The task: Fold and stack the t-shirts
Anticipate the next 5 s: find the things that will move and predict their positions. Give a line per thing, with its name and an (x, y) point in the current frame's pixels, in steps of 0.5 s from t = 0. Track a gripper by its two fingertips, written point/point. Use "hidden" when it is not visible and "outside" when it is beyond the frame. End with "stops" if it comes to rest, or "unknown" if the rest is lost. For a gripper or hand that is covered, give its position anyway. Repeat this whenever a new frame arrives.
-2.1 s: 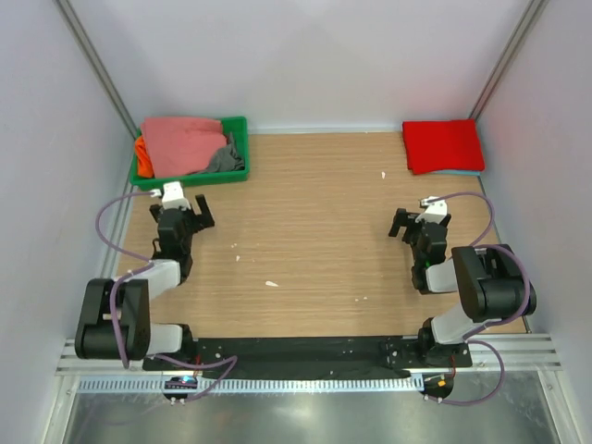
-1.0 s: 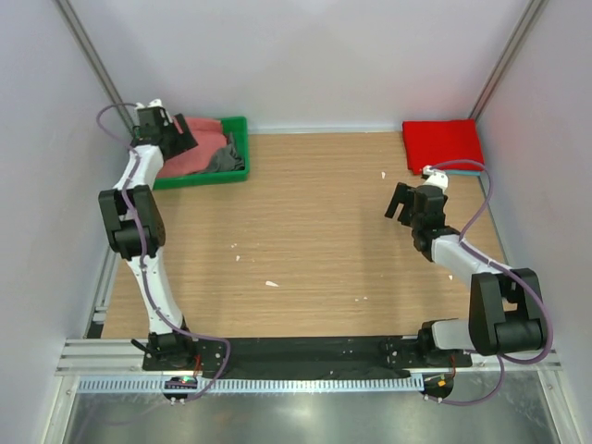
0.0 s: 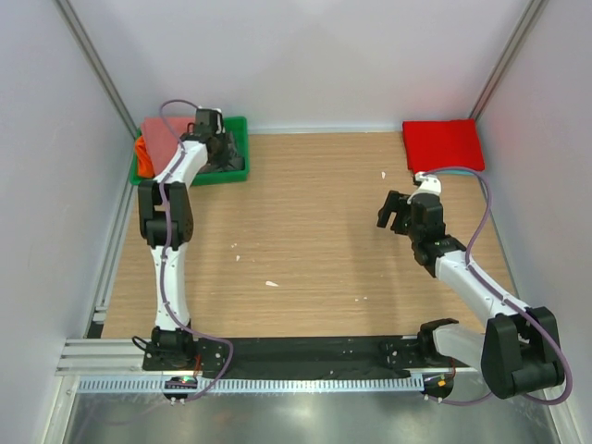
dark grey t-shirt: (220, 157) (257, 198) (294, 238) (305, 252) (305, 252) (304, 250) (304, 241) (335, 229) (356, 213) (375, 205) (356, 191)
pink t-shirt: (181, 145) (189, 149) (197, 152) stops
robot's left gripper: (226, 161)/(226, 161) (218, 76)/(218, 76) (259, 161)/(288, 168) (269, 231)/(296, 234) (273, 272)/(289, 273) (273, 279)/(277, 279) (255, 219)/(255, 219) (204, 183)/(220, 188) (319, 273)/(342, 301) (346, 258)/(348, 260) (287, 182)/(287, 182)
robot's right gripper: (381, 212)/(406, 217) (371, 206)/(396, 209) (367, 216)/(396, 218) (339, 237)/(361, 235) (320, 271)/(335, 268) (330, 267)/(330, 267) (358, 219)/(358, 219) (399, 169)/(399, 169) (385, 146)/(385, 146) (403, 147)/(403, 147) (408, 138)/(408, 138)

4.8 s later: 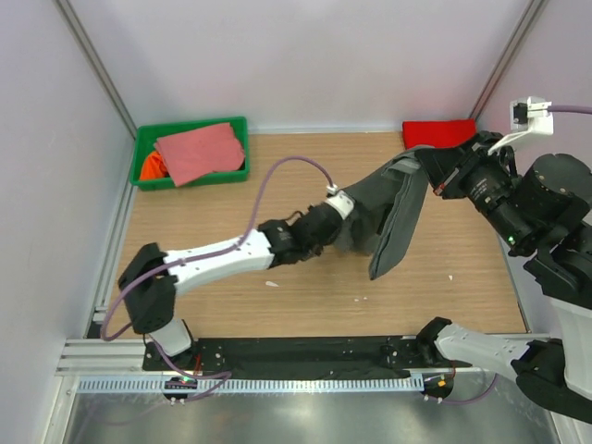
dark grey t-shirt: (384, 209) (299, 156) (306, 239) (310, 281) (310, 281) (310, 281) (309, 280) (300, 255) (281, 230) (291, 229) (307, 239)
robot's left gripper: (316, 231)/(316, 231) (234, 117)/(234, 117) (221, 245)/(228, 247) (226, 237)/(251, 239) (233, 235)/(254, 238) (231, 239)/(251, 241) (253, 242)/(253, 242) (227, 189)/(228, 189) (195, 187)/(195, 187) (153, 152)/(153, 152) (248, 147)/(248, 147)
robot's right gripper: (415, 148)/(415, 148) (385, 109)/(385, 109) (394, 220)/(395, 220) (373, 233)/(395, 236) (366, 210)/(385, 212) (365, 203)/(384, 204) (371, 204)/(373, 204) (383, 182)/(383, 182) (410, 175)/(410, 175) (464, 161)/(464, 161) (401, 178)/(401, 178)

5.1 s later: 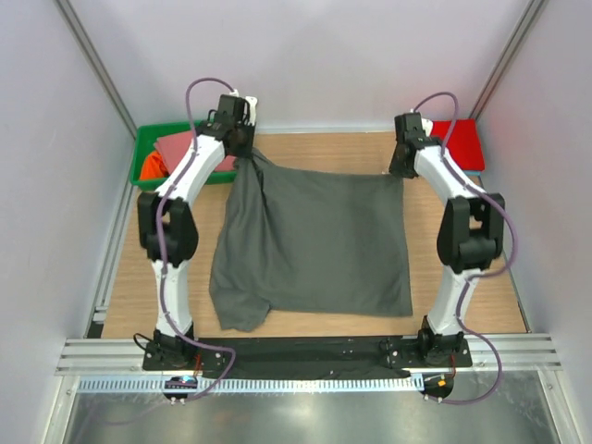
dark grey t-shirt: (311, 242) (305, 231) (303, 228) (303, 228) (303, 228) (307, 225) (307, 225) (307, 225) (307, 225) (303, 229) (302, 229)
robot's left gripper: (246, 152)/(250, 153) (211, 193)/(229, 191) (208, 294)/(228, 282) (215, 314)/(233, 299) (226, 313)/(232, 307) (254, 242)/(258, 239) (247, 252)/(259, 246) (243, 254)/(258, 248) (250, 253)/(250, 253) (228, 309)/(242, 299) (229, 315)/(235, 310)
robot's right gripper: (397, 174)/(402, 175) (385, 196)/(399, 199) (392, 264)/(407, 270) (394, 272)/(408, 281) (393, 276)/(405, 284) (395, 273)/(407, 280) (396, 269)/(408, 276) (396, 267)/(408, 273) (395, 266)/(407, 272) (394, 266)/(405, 271) (391, 263)/(402, 268)

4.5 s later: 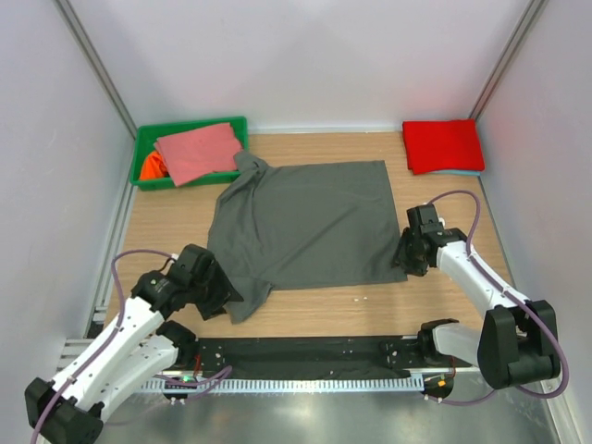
dark grey t-shirt: (302, 229) (302, 229) (302, 229) (302, 229) (303, 229) (304, 228) (305, 227) (302, 214) (289, 180) (272, 151) (256, 151)
robot's left gripper: (227, 310)/(241, 298) (227, 317)/(236, 311) (229, 327)/(239, 317) (234, 327)/(243, 317) (236, 317)/(236, 317) (244, 293)/(244, 293) (243, 292)/(243, 292) (227, 257)/(227, 257) (207, 148)/(207, 148) (176, 69)/(176, 69) (139, 38)/(139, 38)
robot's right gripper: (394, 266)/(405, 271) (391, 263)/(402, 268) (390, 263)/(401, 267) (390, 263)/(401, 267) (390, 269)/(404, 278) (399, 271)/(409, 280) (398, 273)/(406, 281) (407, 269)/(407, 269) (409, 175)/(409, 175) (411, 115)/(411, 115) (419, 96)/(419, 96)

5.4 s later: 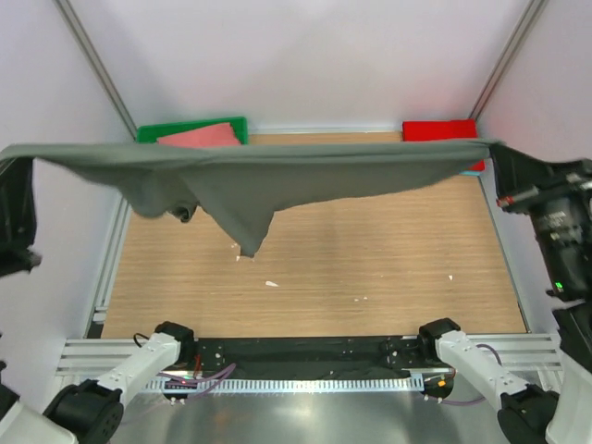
dark grey t-shirt: (245, 178) (297, 244) (342, 250) (349, 240) (346, 238) (337, 241) (328, 245) (324, 246) (325, 261) stops
robot's left gripper: (36, 133)/(36, 133) (232, 86)/(232, 86) (266, 175)/(266, 175) (259, 159)/(266, 160) (289, 203)/(296, 204) (290, 266)/(294, 267) (242, 269)/(249, 267) (255, 258)/(261, 256) (249, 298)/(255, 296) (255, 236)/(267, 234) (262, 246)/(272, 243)
robot's right gripper: (492, 139)/(492, 139) (406, 150)/(406, 150) (397, 190)/(397, 190) (398, 168)/(408, 171) (385, 198)/(404, 201) (377, 239)/(392, 242) (378, 237)/(395, 241) (373, 250)/(386, 254) (384, 274)/(398, 283) (389, 225)/(398, 230) (378, 231)/(391, 235)

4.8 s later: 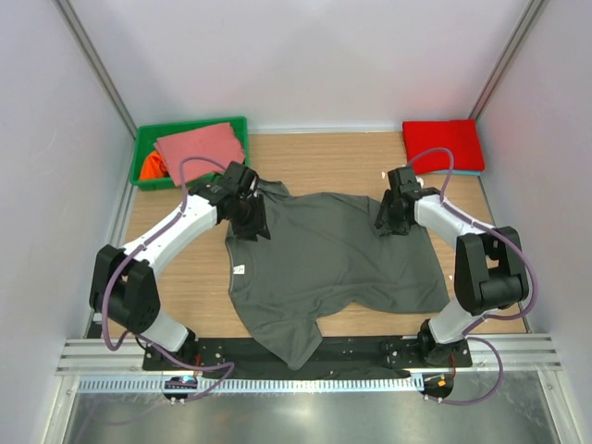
robot's left gripper: (259, 239)/(269, 237) (263, 248)/(273, 245) (263, 252)/(272, 250) (264, 259)/(272, 257) (264, 258)/(273, 257) (263, 263)/(270, 261) (260, 275)/(263, 275) (260, 235)/(268, 233) (258, 179)/(268, 177) (260, 179)/(267, 178) (274, 174)/(282, 173)
robot's right gripper: (380, 227)/(393, 232) (386, 228)/(388, 228) (410, 199)/(411, 199) (377, 213)/(389, 214) (373, 228)/(384, 228) (387, 223)/(388, 223) (408, 195)/(408, 195) (404, 181)/(411, 179) (392, 158)/(412, 158) (385, 166)/(404, 169) (342, 168)/(348, 170)

